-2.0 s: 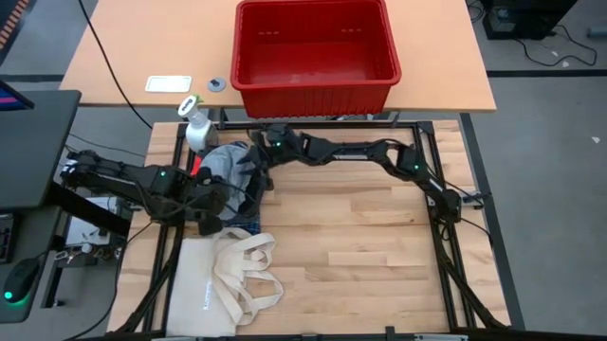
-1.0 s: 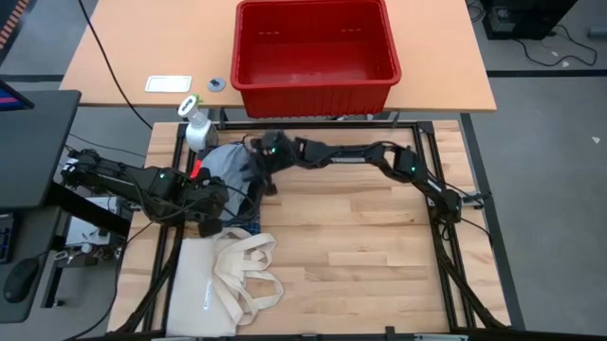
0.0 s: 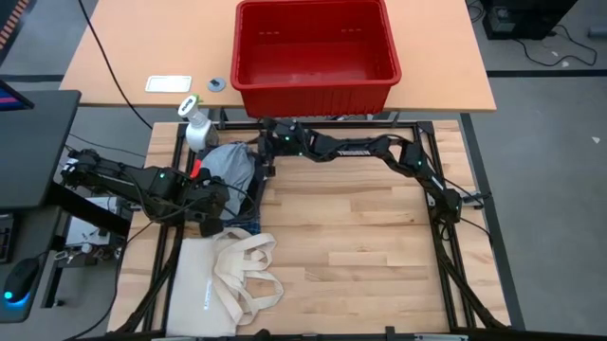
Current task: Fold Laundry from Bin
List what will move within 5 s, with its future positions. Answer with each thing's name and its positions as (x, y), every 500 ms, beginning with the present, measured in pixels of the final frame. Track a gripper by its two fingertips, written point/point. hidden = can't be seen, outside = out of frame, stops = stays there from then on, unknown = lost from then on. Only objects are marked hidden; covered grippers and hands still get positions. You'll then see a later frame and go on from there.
robot's left gripper: (221, 201)/(223, 209) (221, 203)/(223, 210) (222, 203)/(223, 211) (221, 203)/(223, 211) (221, 205)/(223, 212) (223, 207)/(225, 214) (234, 198)/(235, 206) (201, 192)/(203, 199) (195, 200)/(197, 207) (204, 180)/(206, 188) (203, 174)/(207, 181)
robot's right gripper: (245, 153)/(245, 143) (246, 162)/(246, 153) (255, 144)/(258, 135) (248, 191)/(245, 182) (258, 152)/(260, 143) (248, 175)/(248, 166) (251, 165)/(252, 156) (250, 161)/(252, 151) (252, 187)/(250, 178) (239, 174)/(237, 164) (238, 176)/(236, 167)

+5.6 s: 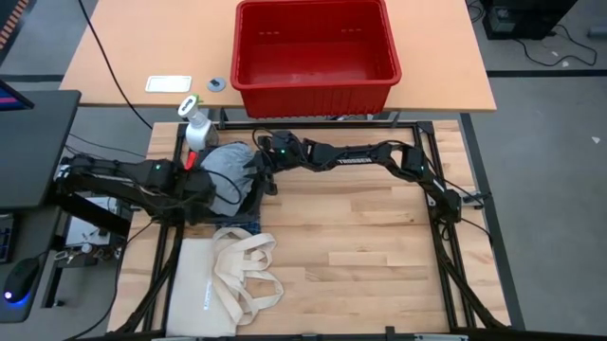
light blue-grey garment: (226, 179) (226, 179) (226, 179) (226, 179) (225, 180) (224, 180) (223, 180) (229, 181) (252, 187) (276, 193) (282, 193)
dark grey folded garment: (227, 186) (227, 186) (227, 186) (227, 186) (227, 186) (227, 186) (227, 186) (231, 186) (255, 190) (279, 193) (284, 194)
blue plaid folded garment: (230, 190) (230, 190) (230, 190) (230, 190) (230, 190) (230, 190) (230, 190) (235, 191) (258, 197) (282, 202) (286, 203)
robot's left gripper: (193, 190)/(197, 196) (188, 222)/(190, 228) (205, 222)/(207, 230) (199, 202)/(201, 209) (211, 155)/(216, 162) (178, 164)/(182, 170) (189, 169)/(192, 176) (191, 181)/(191, 185) (213, 189)/(213, 190) (256, 190)/(256, 191) (254, 185)/(254, 186)
robot's right gripper: (244, 176)/(242, 167) (247, 178)/(245, 169) (262, 201)/(259, 192) (268, 208)/(266, 200) (265, 208)/(263, 200) (269, 209)/(266, 201) (271, 202)/(269, 194) (268, 202)/(266, 194) (275, 199)/(274, 191) (303, 194)/(301, 186) (315, 197)/(313, 187)

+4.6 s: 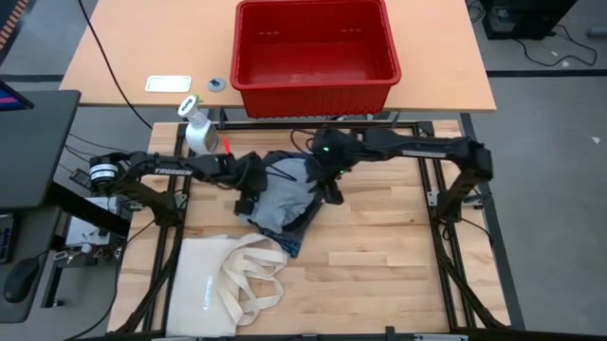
light blue-grey garment: (281, 194) (283, 193) (282, 193) (281, 185) (280, 179) (279, 178) (277, 177) stops
dark grey folded garment: (284, 194) (284, 194) (284, 194) (281, 188) (280, 184) (280, 184) (280, 184) (280, 184) (279, 184) (276, 184) (274, 184)
blue plaid folded garment: (286, 203) (286, 203) (286, 203) (285, 193) (285, 187) stops
robot's left gripper: (261, 190)/(261, 191) (256, 181)/(256, 182) (248, 192)/(248, 193) (250, 191)/(250, 192) (250, 192)/(250, 192) (263, 177)/(263, 178) (254, 152)/(255, 153) (253, 170)/(253, 170) (261, 188)/(261, 189) (272, 192)/(272, 193) (269, 191)/(269, 192)
robot's right gripper: (308, 193)/(305, 184) (312, 194)/(312, 184) (317, 217)/(315, 208) (309, 208)/(310, 200) (319, 167)/(323, 159) (304, 186)/(305, 177) (304, 194)/(304, 184) (298, 192)/(298, 182) (288, 196)/(289, 183) (271, 188)/(272, 177) (275, 184)/(276, 183)

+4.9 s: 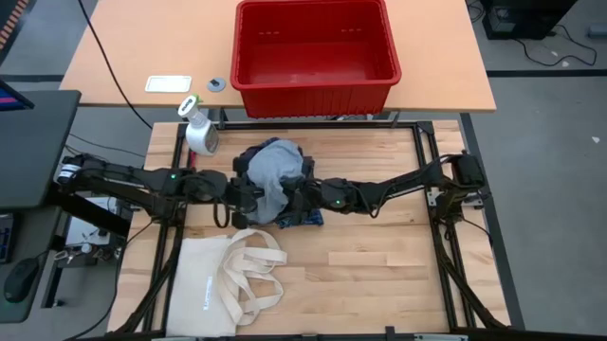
robot's left gripper: (271, 192)/(270, 193) (263, 196)/(263, 197) (260, 191)/(260, 192) (251, 173)/(251, 175) (245, 163)/(247, 175) (253, 171)/(254, 182) (255, 144)/(255, 145) (242, 142)/(244, 147) (247, 139)/(251, 152) (226, 161)/(230, 174) (236, 154)/(241, 167)
robot's right gripper: (274, 185)/(274, 183) (293, 205)/(293, 198) (301, 195)/(302, 183) (302, 191)/(303, 181) (303, 190)/(304, 179) (302, 192)/(303, 181) (301, 191)/(302, 181) (302, 192)/(303, 181) (300, 178)/(302, 167) (295, 171)/(297, 161) (295, 168)/(296, 156)

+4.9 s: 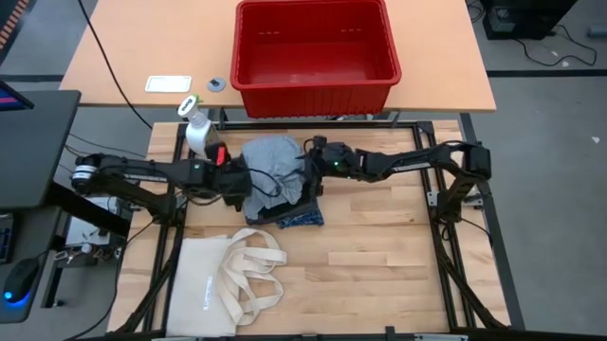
robot's left gripper: (232, 161)/(236, 174) (241, 152)/(247, 164) (247, 150)/(252, 163) (251, 157)/(256, 169) (253, 160)/(258, 173) (254, 162)/(258, 175) (255, 161)/(259, 174) (254, 162)/(258, 174) (253, 162)/(257, 175) (255, 162)/(259, 175) (254, 170)/(256, 182)
robot's right gripper: (294, 170)/(295, 158) (292, 165)/(293, 154) (297, 127)/(297, 126) (303, 137)/(305, 132) (327, 129)/(332, 121) (304, 167)/(306, 158) (286, 190)/(286, 180) (283, 181)/(283, 180) (303, 154)/(303, 154) (310, 203)/(309, 202) (312, 188)/(312, 181)

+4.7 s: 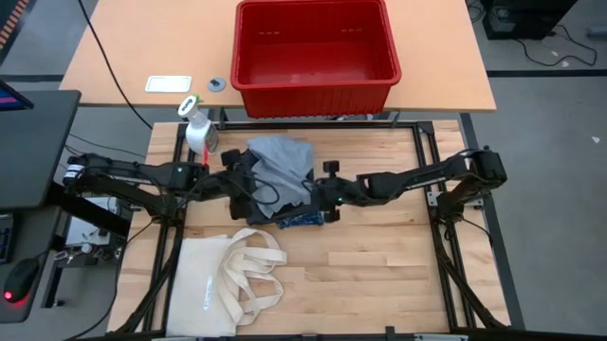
robot's left gripper: (257, 172)/(260, 185) (255, 163)/(258, 174) (265, 181)/(265, 182) (267, 213)/(267, 213) (264, 207)/(263, 216) (241, 186)/(243, 198) (250, 181)/(253, 191) (256, 164)/(256, 165) (254, 144)/(254, 145) (254, 134)/(255, 135) (240, 124)/(243, 134)

